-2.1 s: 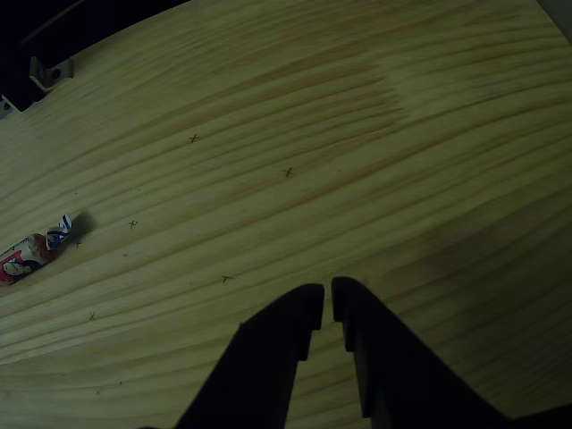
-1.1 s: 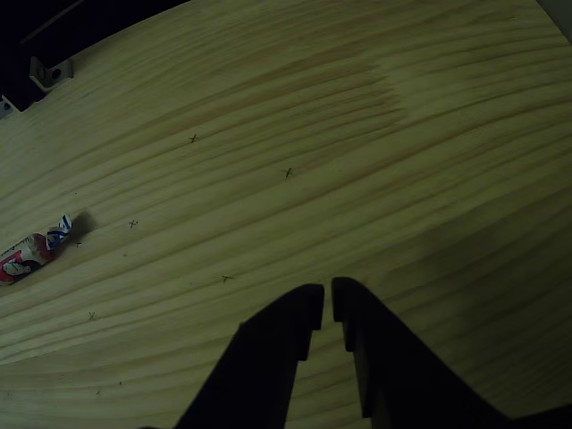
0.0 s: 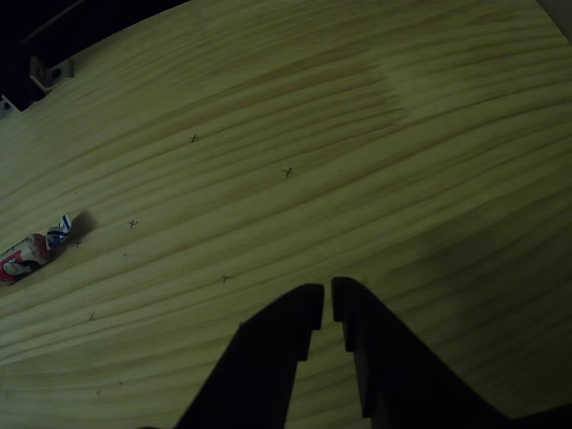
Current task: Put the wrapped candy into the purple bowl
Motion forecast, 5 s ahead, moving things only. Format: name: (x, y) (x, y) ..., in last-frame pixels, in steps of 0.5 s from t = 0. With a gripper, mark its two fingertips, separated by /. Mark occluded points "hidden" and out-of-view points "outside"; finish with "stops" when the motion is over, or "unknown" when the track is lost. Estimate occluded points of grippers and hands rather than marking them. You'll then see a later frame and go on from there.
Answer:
White Rabbit wrapped candy: (20, 260) (26, 247) (21, 261) (15, 282) (50, 274) (149, 225) (247, 176) (299, 170) (276, 233) (266, 263) (284, 254)
black gripper: (320, 287)/(335, 281) (320, 287)/(335, 281) (320, 287)/(335, 281) (320, 288)/(335, 281) (316, 287)/(335, 281) (304, 286)/(336, 281) (293, 284)/(336, 280) (266, 282)/(336, 280) (243, 282)/(336, 280) (247, 282)/(336, 280) (263, 283)/(336, 280)

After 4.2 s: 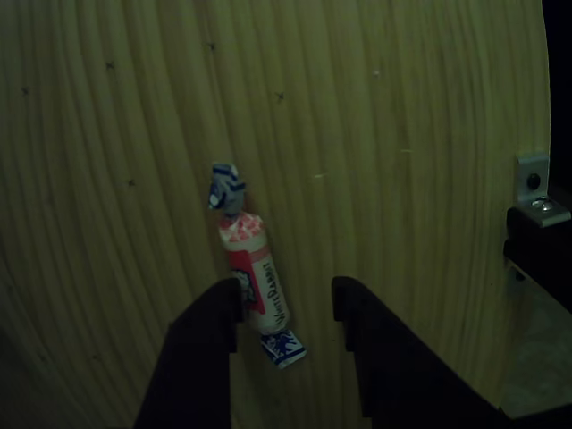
White Rabbit wrapped candy: (255, 269) (273, 260) (291, 251) (306, 246) (306, 259) (307, 267) (307, 269) (306, 270) (306, 272) (306, 275) (262, 311)
black gripper: (238, 282)/(336, 280) (253, 282)/(336, 280) (269, 283)/(336, 280) (281, 285)/(336, 281) (280, 287)/(335, 284) (279, 289)/(334, 286) (279, 290)/(334, 287) (279, 289)/(334, 287) (278, 289)/(335, 286) (278, 288)/(335, 285) (284, 288)/(335, 284)

